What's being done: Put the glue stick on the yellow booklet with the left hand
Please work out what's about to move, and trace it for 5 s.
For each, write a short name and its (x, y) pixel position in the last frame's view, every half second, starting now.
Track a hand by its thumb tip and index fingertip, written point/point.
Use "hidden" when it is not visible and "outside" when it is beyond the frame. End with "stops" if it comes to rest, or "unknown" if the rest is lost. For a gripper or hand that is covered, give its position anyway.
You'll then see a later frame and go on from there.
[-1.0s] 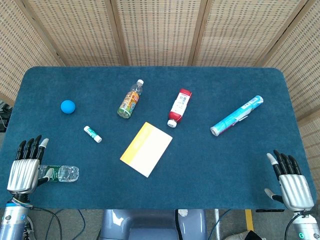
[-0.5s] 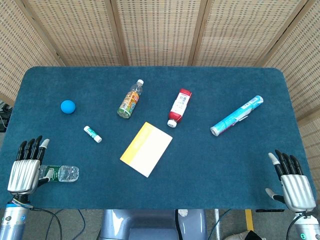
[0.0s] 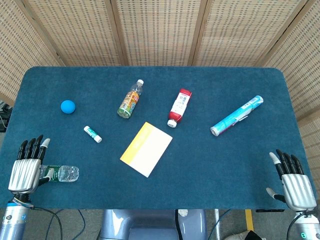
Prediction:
white and teal glue stick: (93, 134) (93, 134) (93, 134) (93, 134) (93, 134) (92, 136) (96, 135) (116, 134) (141, 144) (147, 149) (147, 151)
left robot hand: (53, 170)/(49, 140) (57, 160)/(58, 129) (62, 140)/(70, 116) (78, 139)/(85, 124) (85, 141)/(93, 127) (89, 142)/(95, 131) (95, 140)/(100, 131) (115, 138)/(122, 130) (139, 148)/(148, 140) (144, 153)/(153, 144) (143, 154)/(153, 145)
right robot hand: (267, 188)/(270, 153) (269, 187)/(273, 152) (269, 187)/(273, 152) (273, 185)/(278, 149) (274, 183)/(280, 148) (274, 183)/(281, 148) (274, 183)/(280, 148) (276, 182)/(283, 147) (278, 181)/(288, 146) (280, 180)/(291, 145) (281, 179)/(293, 144)

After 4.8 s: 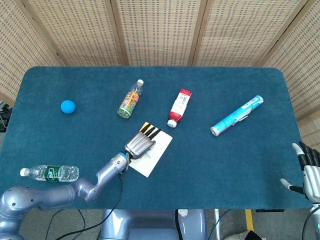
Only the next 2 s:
white and teal glue stick: (146, 151) (147, 150) (143, 151) (140, 151) (140, 151)
left robot hand: (143, 155)/(153, 146) (143, 154)/(154, 145) (121, 149)/(129, 129) (95, 149)/(100, 121) (63, 167)/(64, 138)
right robot hand: (282, 179)/(293, 144) (281, 179)/(293, 144) (278, 181)/(288, 145) (276, 182)/(284, 147) (274, 182)/(282, 147)

